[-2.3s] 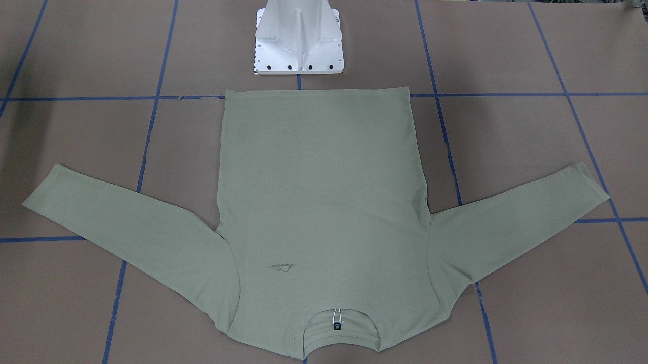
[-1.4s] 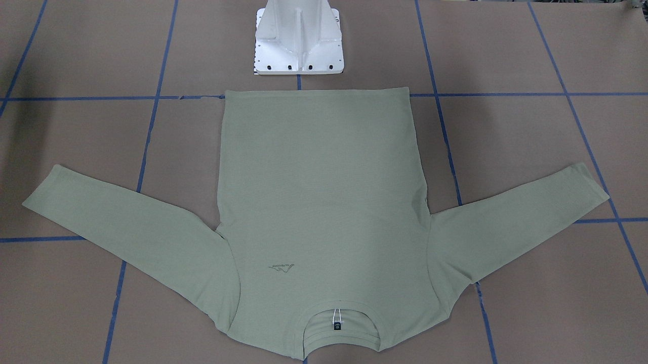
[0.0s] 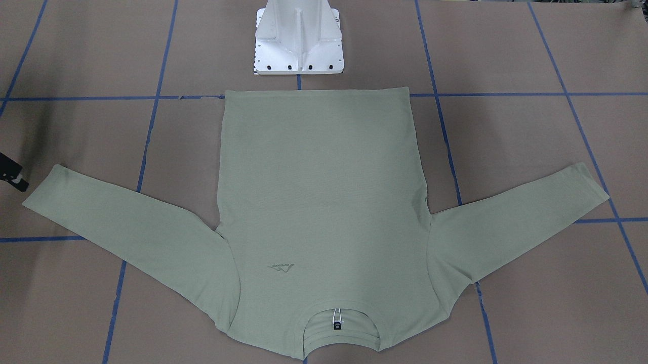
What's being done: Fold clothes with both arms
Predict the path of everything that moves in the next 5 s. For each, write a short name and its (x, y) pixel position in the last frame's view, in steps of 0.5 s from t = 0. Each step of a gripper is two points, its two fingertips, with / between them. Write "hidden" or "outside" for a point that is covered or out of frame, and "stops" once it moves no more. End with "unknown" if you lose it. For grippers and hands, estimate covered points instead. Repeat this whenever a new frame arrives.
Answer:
green long-sleeve shirt: (322, 231) (322, 231) (322, 231) (322, 231) (322, 231) (322, 231) (324, 230) (328, 230) (332, 230) (341, 230) (343, 230)
robot's right gripper: (24, 189)/outside (51, 205)/(20, 209) (48, 204)/(17, 207) (46, 204)/(17, 206) (46, 205)/(19, 207) (37, 207)/(35, 207) (44, 201)/(42, 201) (66, 180)/(64, 179) (158, 180)/(156, 179) (282, 203)/(279, 203) (352, 207)/(350, 207)

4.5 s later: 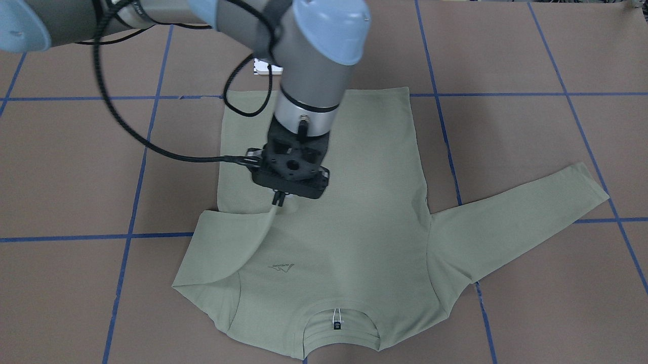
robot's left gripper: outside outside outside outside outside outside/(646, 160) (638, 169)/(604, 160) (623, 184)/(596, 180) (620, 195)/(595, 191) (616, 195)/(592, 191) (612, 195)/(590, 191)
robot's right gripper: (277, 203)/(275, 202) (351, 207)/(349, 207) (376, 215)/(374, 214) (403, 218)/(376, 216) (396, 229)/(349, 227) (291, 275)/(240, 278) (169, 291)/(113, 300) (144, 287)/(88, 296) (141, 281)/(85, 291) stops

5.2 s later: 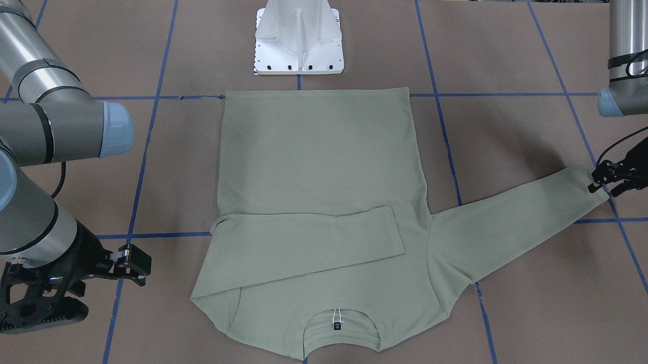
green long-sleeve shirt: (345, 231) (345, 231) (345, 231) (344, 230) (337, 228) (330, 226) (326, 225) stops
robot's left gripper: (611, 195)/(590, 191) (605, 195)/(593, 193) (594, 193)/(593, 193) (582, 192)/(581, 191) (530, 190)/(528, 190) (398, 201)/(396, 202) (285, 216)/(283, 217) (249, 207)/(246, 208) (262, 205)/(225, 209) (318, 190)/(280, 189) (387, 152)/(353, 147)
robot's right gripper: (142, 281)/(86, 290) (142, 280)/(87, 290) (143, 280)/(87, 290) (142, 280)/(87, 290) (141, 280)/(85, 290) (138, 280)/(83, 290) (137, 280)/(81, 290) (138, 280)/(83, 289) (143, 276)/(89, 285) (174, 223)/(128, 227) (215, 134)/(178, 134)

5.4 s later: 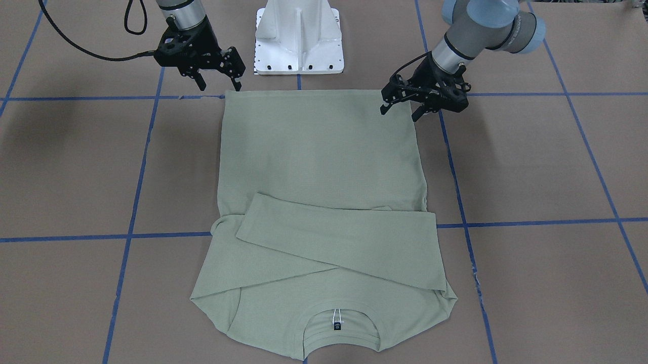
robot's left gripper: (411, 120)/(382, 113) (411, 96)/(385, 93) (407, 93)/(387, 91) (408, 89)/(389, 88) (409, 88)/(392, 87) (404, 90)/(390, 89) (398, 92)/(394, 91) (392, 86)/(391, 85) (383, 77)/(383, 77) stops
robot's right gripper: (238, 90)/(206, 90) (231, 83)/(201, 84) (230, 83)/(201, 84) (230, 83)/(201, 84) (230, 83)/(201, 84) (230, 82)/(201, 84) (230, 82)/(201, 84) (223, 85)/(195, 81) (223, 86)/(201, 77) (243, 90)/(223, 81) (243, 94)/(223, 86)

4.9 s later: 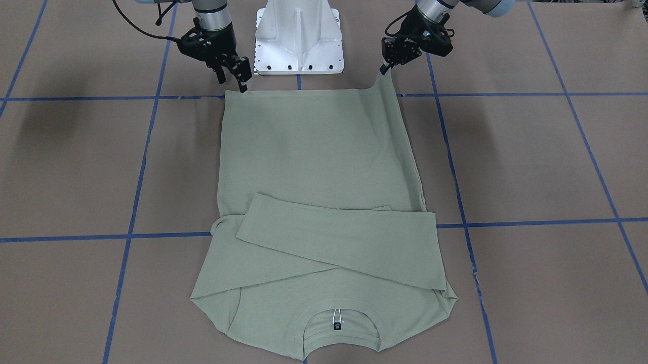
green long-sleeve shirt: (322, 223) (322, 223) (322, 223) (321, 217) (317, 193) (313, 169) (311, 159) (313, 181) (315, 200) (317, 205) (320, 209)
robot's left gripper: (381, 75)/(381, 75) (381, 74)/(380, 74) (381, 74)/(380, 73) (380, 73)/(380, 73) (379, 67)/(378, 67) (385, 5)/(385, 5) (377, 17)/(376, 17) (392, 74)/(391, 74) (414, 138)/(413, 138) (427, 206)/(426, 206) (433, 246)/(432, 246)
robot's right gripper: (244, 93)/(224, 85) (241, 98)/(222, 90) (240, 100)/(225, 94) (238, 101)/(228, 97) (227, 92)/(226, 92) (212, 30)/(211, 30) (209, 36)/(208, 36) (214, 99)/(212, 99) (218, 149)/(216, 149) (231, 216)/(229, 215) (215, 257)/(213, 257)

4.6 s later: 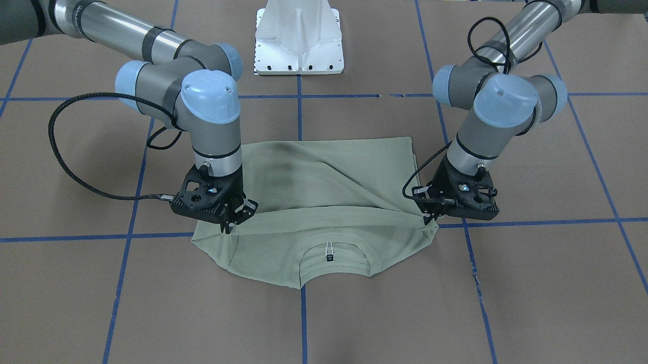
green long-sleeve shirt: (317, 206) (321, 210) (321, 210) (320, 210) (320, 210) (320, 210) (320, 210) (325, 212) (330, 213) (350, 224) (380, 244)
robot's left gripper: (427, 221)/(426, 221) (434, 247)/(433, 247) (435, 248)/(434, 248) (441, 244)/(419, 241) (447, 198)/(412, 189) (424, 156)/(394, 149) (420, 157)/(393, 151) (405, 158)/(402, 157) (413, 157)/(412, 157) (478, 214)/(476, 213) (505, 291)/(503, 291)
robot's right gripper: (228, 230)/(226, 229) (211, 261)/(209, 261) (205, 268)/(203, 268) (214, 273)/(187, 266) (214, 276)/(171, 268) stops

